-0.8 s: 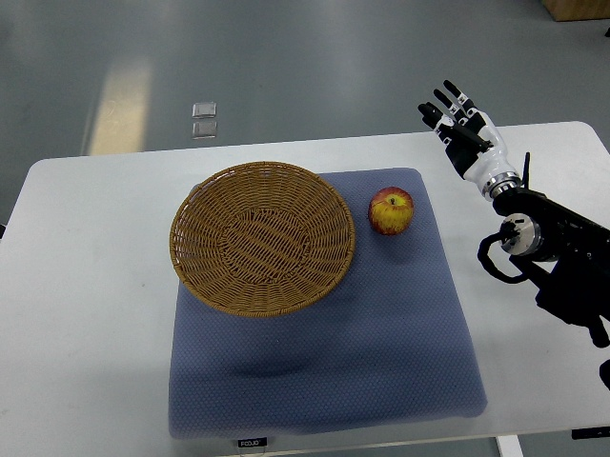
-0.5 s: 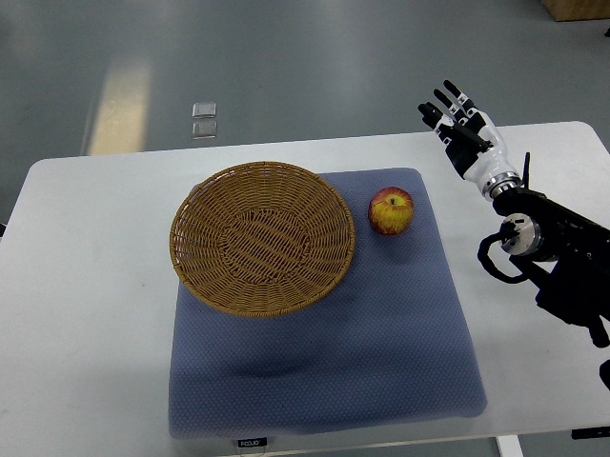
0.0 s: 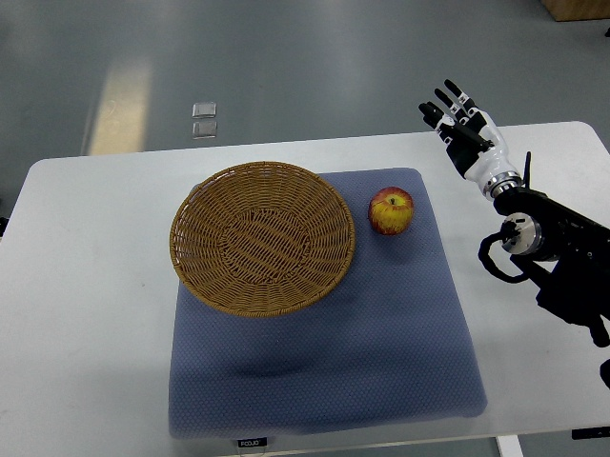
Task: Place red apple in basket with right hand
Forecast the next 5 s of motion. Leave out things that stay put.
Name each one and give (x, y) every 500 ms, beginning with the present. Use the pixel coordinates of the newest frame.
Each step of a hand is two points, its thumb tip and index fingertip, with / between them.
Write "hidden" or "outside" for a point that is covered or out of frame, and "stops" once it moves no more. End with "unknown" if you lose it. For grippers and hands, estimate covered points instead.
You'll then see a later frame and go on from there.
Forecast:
red apple: (391, 211) (391, 211) (391, 211) (391, 211) (391, 211) (391, 211) (391, 211) (391, 211) (392, 210) (389, 171) (335, 181)
white and black robot hand: (422, 109)/(448, 82) (439, 94)/(474, 72) (437, 89)/(470, 54) (422, 135)/(424, 75) (419, 193)/(387, 130) (421, 217)/(376, 166) (415, 226)/(370, 182) (407, 228)/(368, 190) (400, 231)/(366, 199) (395, 192)/(362, 161) (342, 203)/(306, 173)

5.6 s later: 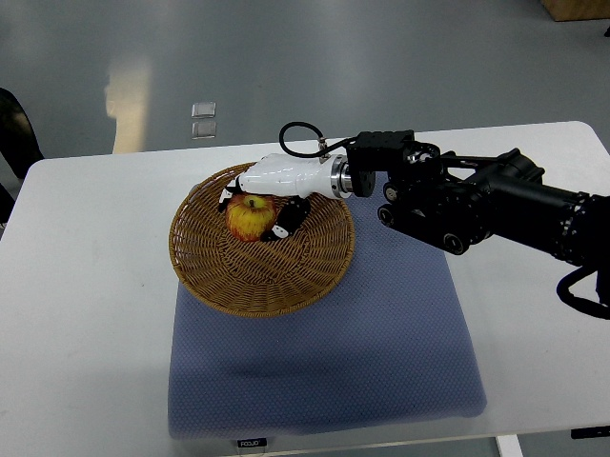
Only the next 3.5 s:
red apple: (252, 216) (254, 224) (257, 232) (258, 237) stops
white and black robot hand: (262, 238)/(220, 209) (271, 239)/(223, 207) (279, 241)/(227, 204) (297, 223)/(253, 182) (328, 174)/(314, 133) (360, 126)/(375, 83) (393, 126)/(416, 89) (413, 134)/(437, 101)
human hand on the left: outside outside outside outside outside (146, 110)/(153, 117) (152, 105)/(160, 112) (157, 101)/(165, 109)

